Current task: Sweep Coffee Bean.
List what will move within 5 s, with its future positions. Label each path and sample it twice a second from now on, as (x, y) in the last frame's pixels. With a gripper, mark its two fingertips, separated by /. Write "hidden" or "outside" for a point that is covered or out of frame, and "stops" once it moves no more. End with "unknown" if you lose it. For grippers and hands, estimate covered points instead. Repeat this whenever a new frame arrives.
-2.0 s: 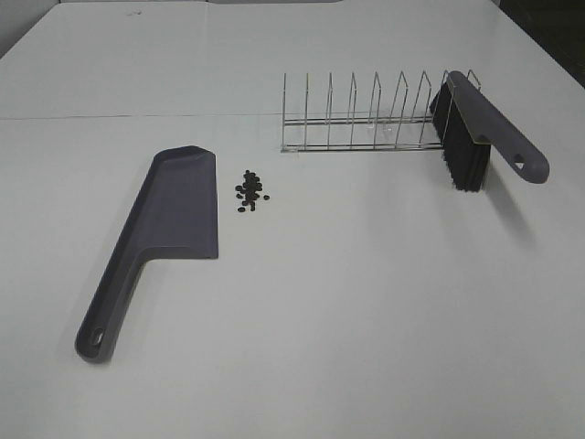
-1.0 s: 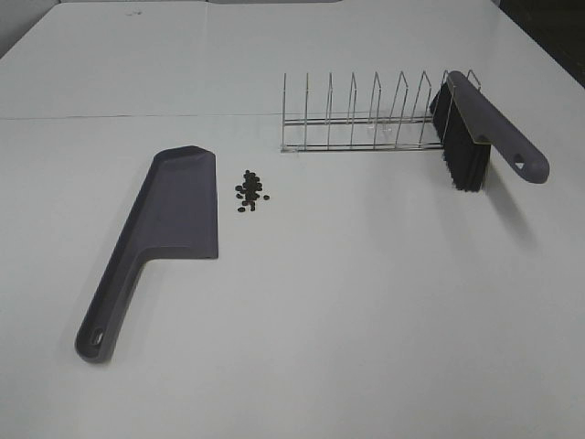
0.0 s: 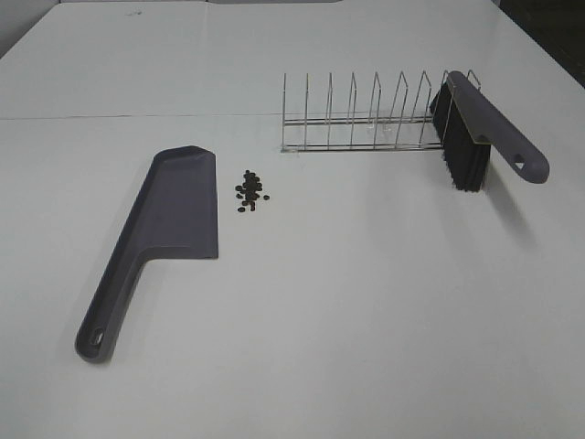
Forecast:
dark gray dustpan: (157, 234) (157, 234) (157, 234) (157, 234) (157, 234) (157, 234) (157, 234) (157, 234) (157, 234) (157, 234) (149, 221)
left gripper: outside outside outside outside outside outside outside outside (51, 283)/(120, 284) (83, 289)/(149, 291) (82, 278)/(137, 281)

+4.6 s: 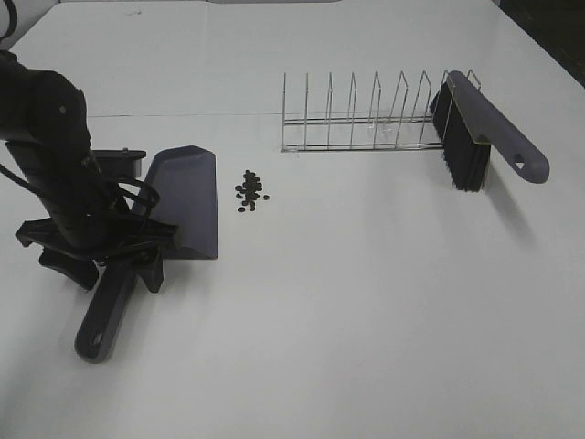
dark gray dustpan: (157, 234) (147, 217) (137, 201) (132, 178) (131, 181) (130, 185) stops
gray hand brush with black bristles: (481, 131) (481, 131) (481, 131) (481, 131) (481, 131) (481, 131) (481, 131) (481, 131) (481, 131) (484, 131) (491, 111)
left gripper: (90, 290)/(155, 293) (80, 275)/(132, 278) (71, 261)/(109, 264) (64, 241)/(102, 245) (62, 242)/(101, 246) (59, 244)/(98, 248) stops
right gripper: outside outside outside outside outside outside (544, 69)/(578, 67) (494, 65)/(547, 62) (462, 95)/(509, 93) (462, 116)/(493, 112) (469, 100)/(494, 94)

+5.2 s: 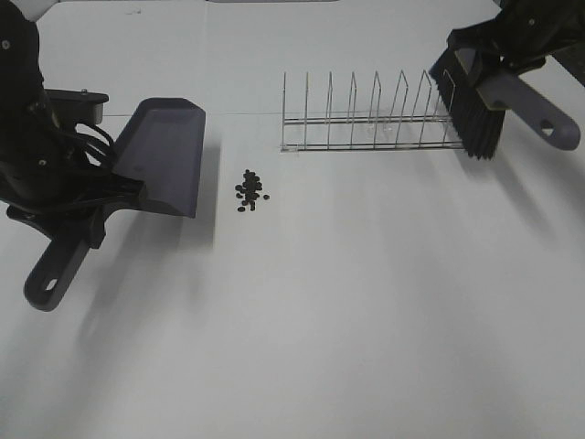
dark gray dustpan: (130, 187) (129, 188) (130, 220) (145, 242) (152, 246) (153, 247) (154, 247) (151, 247) (144, 246) stops
gray hand brush with black bristles: (494, 98) (523, 40) (496, 84) (416, 168) (332, 211) (266, 190) (282, 124) (320, 106) (338, 159) (292, 193) (238, 193)
coffee beans: (250, 190) (250, 190) (250, 190) (250, 190) (250, 190) (208, 209) (191, 217) (191, 217) (186, 216) (182, 216) (176, 220)
left gripper: (58, 244)/(96, 248) (57, 245)/(96, 249) (56, 271)/(94, 277) (73, 299)/(108, 305) (82, 308)/(116, 313) (83, 308)/(118, 313) (83, 308)/(119, 314) (80, 308)/(116, 313) (73, 307)/(109, 313) stops
right gripper: (473, 87)/(497, 80) (503, 29)/(530, 22) (466, 73)/(495, 65) (383, 155)/(410, 146) (298, 200)/(323, 189) (235, 182)/(263, 171) (250, 111)/(279, 100) (286, 90)/(314, 79) (305, 151)/(331, 139) (259, 183)/(286, 171) (207, 181)/(236, 169)

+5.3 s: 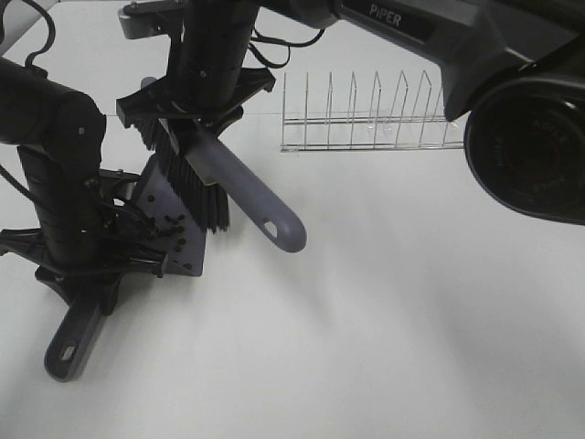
dark gray dustpan: (144, 247) (144, 247) (143, 248) (135, 246) (135, 246) (135, 246) (135, 246) (135, 246) (132, 245) (110, 234) (88, 223)
gray hand brush with black bristles: (210, 168) (292, 94) (344, 105) (313, 160) (274, 181) (226, 197) (219, 167) (265, 160) (304, 155) (300, 166) (297, 176)
coffee beans: (171, 224) (172, 223) (171, 223) (164, 221) (164, 221) (162, 221) (162, 219) (162, 219) (160, 218) (143, 211) (125, 203)
left gripper: (72, 309)/(109, 315) (73, 309)/(109, 315) (72, 310)/(108, 316) (65, 310)/(101, 315) (65, 309)/(101, 315) (65, 309)/(101, 315) (65, 309)/(101, 315) (65, 309)/(101, 315) (62, 307)/(97, 313) (38, 295)/(75, 300) (14, 282)/(52, 287)
right gripper: (183, 155)/(212, 145) (257, 78)/(285, 66) (316, 95)/(343, 83) (286, 153)/(312, 141) (249, 174)/(276, 163) (194, 188)/(223, 176) (192, 156)/(222, 144) (236, 154)/(264, 141) (274, 153)/(299, 139) (271, 161)/(296, 148) (268, 169)/(293, 156)

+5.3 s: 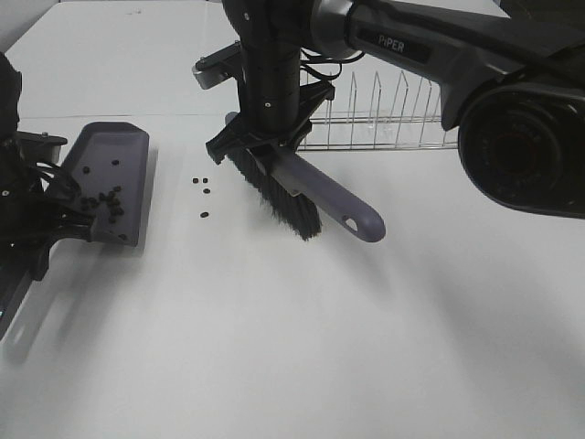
dark gray dustpan: (77, 217) (92, 224) (107, 231) (122, 238) stops
gray hand brush with black bristles: (295, 182) (274, 190) (253, 199) (237, 201) (288, 120) (342, 48) (433, 107) (518, 162) (509, 148) (506, 138) (495, 130)
coffee beans: (116, 198) (126, 206) (135, 213) (144, 220) (139, 221) (133, 222) stops
left gripper: (2, 275)/(39, 280) (19, 284)/(56, 289) (35, 293)/(72, 297) (51, 301)/(88, 305) stops
right gripper: (266, 174)/(292, 161) (243, 183)/(269, 170) (220, 192)/(246, 180) (202, 196)/(228, 183) (256, 112)/(283, 99) (312, 38)/(341, 25) (406, 101)/(435, 87) (492, 158)/(522, 144) (485, 144)/(514, 131) (483, 131)/(511, 120) (473, 122)/(500, 113)

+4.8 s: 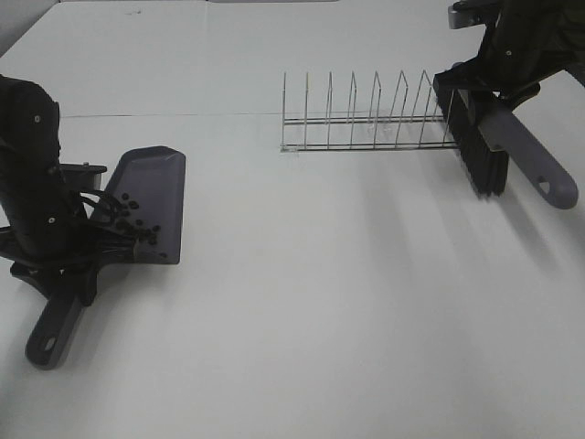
dark gray dustpan: (122, 238) (122, 238) (140, 231) (164, 222) (182, 220) (192, 229) stops
gray hand brush with black bristles: (498, 134) (490, 124) (485, 125) (481, 129) stops
coffee beans: (133, 222) (133, 222) (153, 216) (177, 209) (195, 209) (205, 218) stops
left gripper: (51, 301)/(88, 305) (51, 301)/(88, 305) (74, 294)/(110, 298) (102, 287)/(137, 290) (119, 277)/(161, 279) (120, 265)/(180, 267) (33, 171)/(112, 178) outside outside outside outside
right gripper: (475, 125)/(503, 116) (470, 116)/(497, 109) (463, 98)/(503, 92) (455, 79)/(512, 73) (454, 63)/(523, 56) (466, 52)/(537, 42) (502, 80)/(578, 71) (577, 166)/(583, 160) outside outside outside

